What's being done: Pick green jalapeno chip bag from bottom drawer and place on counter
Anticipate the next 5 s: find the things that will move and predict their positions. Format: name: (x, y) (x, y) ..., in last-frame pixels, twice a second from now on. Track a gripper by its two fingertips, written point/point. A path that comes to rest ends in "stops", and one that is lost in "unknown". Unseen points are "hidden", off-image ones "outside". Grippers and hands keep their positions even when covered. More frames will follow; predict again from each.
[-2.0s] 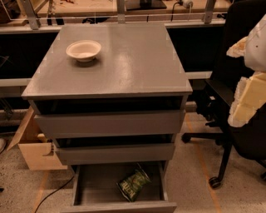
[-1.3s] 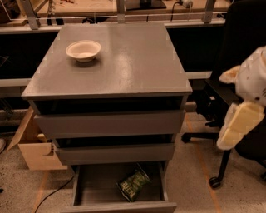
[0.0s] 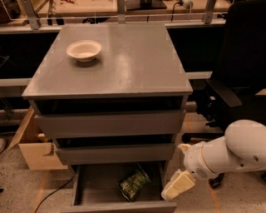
robot gripper: (178, 146)/(165, 197) (176, 152)/(160, 199) (174, 158)/(156, 201) (165, 170)/(147, 208) (159, 175)/(140, 210) (153, 176)/(136, 209) (149, 173)/(134, 205) (147, 171)/(132, 200) (145, 170)/(131, 197) (143, 169)/(129, 194) (142, 170)/(129, 192)

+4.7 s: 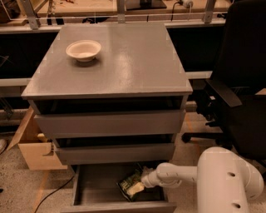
green jalapeno chip bag: (133, 183) (133, 183) (132, 185) (130, 186) (131, 187) (130, 188) (129, 189) (127, 194) (125, 193) (125, 186) (125, 180)
robot gripper: (143, 168)/(129, 193) (142, 170)/(129, 192) (137, 176)/(131, 189) (133, 182)/(132, 186) (137, 184)/(136, 187) (137, 187)/(136, 190) (136, 190)/(136, 193) (133, 190)/(133, 193) (132, 188)/(132, 191) (134, 181)/(133, 185) (135, 173)/(133, 178)

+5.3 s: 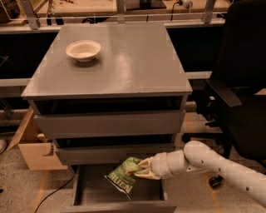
green jalapeno chip bag: (125, 176) (125, 168) (125, 160) (125, 151) (126, 139) (125, 127) (125, 123) (128, 113) (133, 92) (133, 73) (128, 64)
robot gripper: (136, 167)/(134, 173) (137, 159)/(134, 166) (137, 150)/(135, 158) (138, 140)/(136, 149) (138, 127)/(137, 137) (136, 113)/(135, 124) (135, 109)/(135, 120) (138, 98)/(137, 109) (142, 77)/(143, 88) (141, 56)/(142, 69) (133, 45)/(134, 57)

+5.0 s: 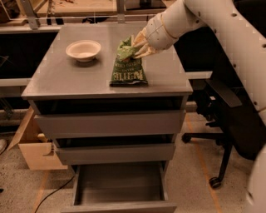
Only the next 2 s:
green jalapeno chip bag: (128, 64) (127, 49) (125, 46) (126, 50) (132, 58)
robot gripper: (133, 45)/(134, 57) (132, 32)/(133, 44) (130, 29)/(130, 41) (127, 27)/(132, 47) (121, 17)/(138, 61)

